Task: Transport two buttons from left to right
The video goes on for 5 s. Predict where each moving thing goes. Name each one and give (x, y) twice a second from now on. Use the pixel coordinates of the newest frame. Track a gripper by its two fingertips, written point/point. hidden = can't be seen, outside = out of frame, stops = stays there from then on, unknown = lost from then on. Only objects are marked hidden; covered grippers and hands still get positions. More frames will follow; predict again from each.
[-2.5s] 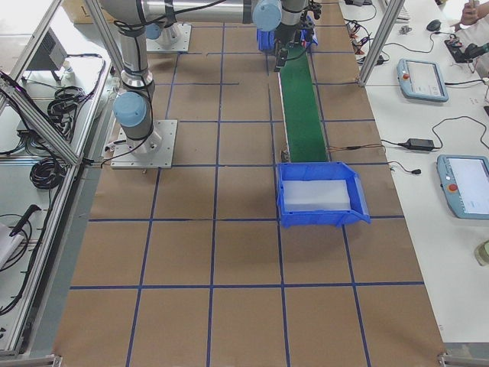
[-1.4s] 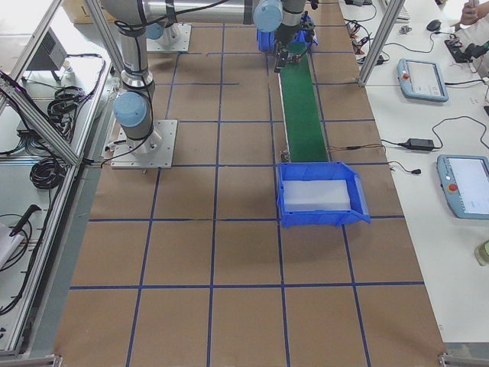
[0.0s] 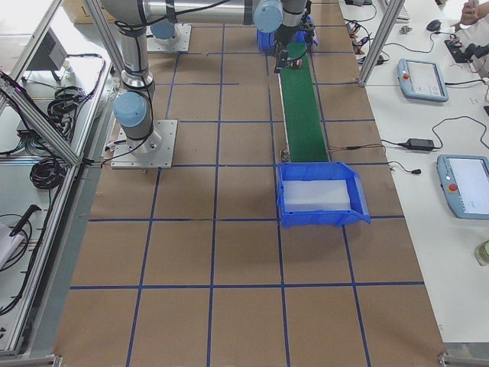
red push button: (293, 63) (294, 65) (294, 67) (294, 69) (294, 70) (295, 72) (295, 73) (295, 75) stops

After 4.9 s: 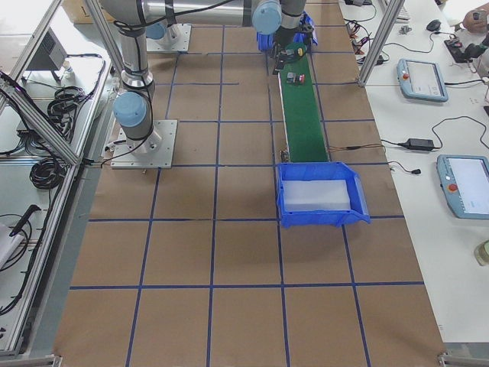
red push button: (296, 78) (296, 81) (296, 83) (296, 86) (297, 87) (297, 89) (297, 91) (298, 93) (300, 94) (305, 90) (310, 86)
yellow push button: (294, 53) (294, 55) (295, 57) (295, 59) hidden hidden hidden hidden hidden hidden (296, 73)
robot gripper: (275, 74)/(278, 69) (277, 71)/(280, 66) (279, 69)/(281, 63) (281, 66)/(283, 60) (288, 76)/(289, 70) (295, 87)/(295, 81) (300, 95)/(300, 89) (299, 97)/(299, 91) (300, 97)/(300, 91) (304, 93)/(304, 88) (309, 90)/(309, 85)

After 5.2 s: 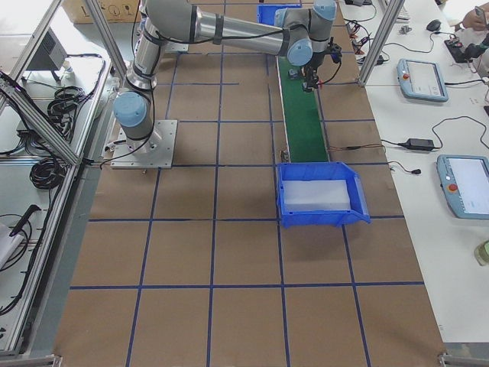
red push button: (312, 85) (316, 118) (321, 151) (324, 177) (320, 183) (317, 188) stops
yellow push button: (296, 73) (297, 75) (298, 76) (298, 78) (298, 79) (299, 81) (299, 83) hidden (300, 89) stops
robot gripper: (310, 89)/(310, 83) (315, 123)/(315, 117) (320, 156)/(320, 150) (323, 183)/(323, 177) (322, 190)/(321, 184) (320, 197)/(320, 191) (334, 189)/(334, 181) (336, 149)/(337, 142) (328, 118)/(330, 111) (316, 103)/(318, 97) (305, 99)/(306, 93)

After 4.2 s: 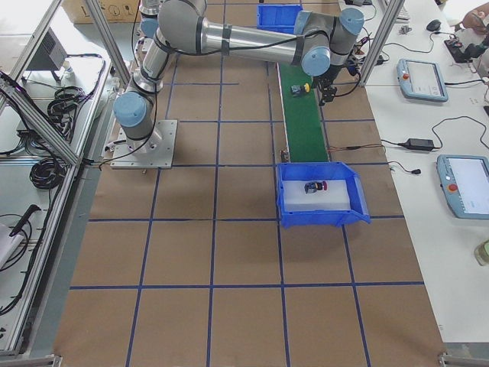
yellow push button: (300, 89) (301, 91) (301, 93) (306, 93) (312, 93) (319, 103) (329, 130) (336, 154) (338, 173) (339, 193) (338, 194)
robot gripper: (322, 106)/(324, 99) (311, 101)/(312, 95) (301, 97)/(301, 91) (306, 97)/(306, 91) (310, 97)/(310, 92) (316, 107)/(316, 101) (325, 135)/(325, 129) (332, 160)/(332, 153) (335, 180)/(334, 173) (338, 200)/(337, 193) (339, 194)/(339, 187)

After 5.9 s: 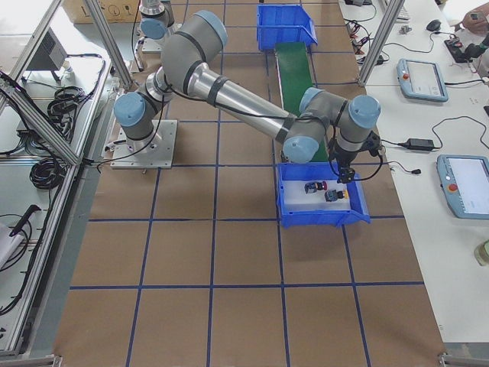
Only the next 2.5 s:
robot gripper: (342, 183)/(342, 174) (319, 137)/(320, 130) (296, 92)/(297, 85) (278, 60)/(279, 54) (274, 66)/(276, 59) (271, 70)/(273, 64)

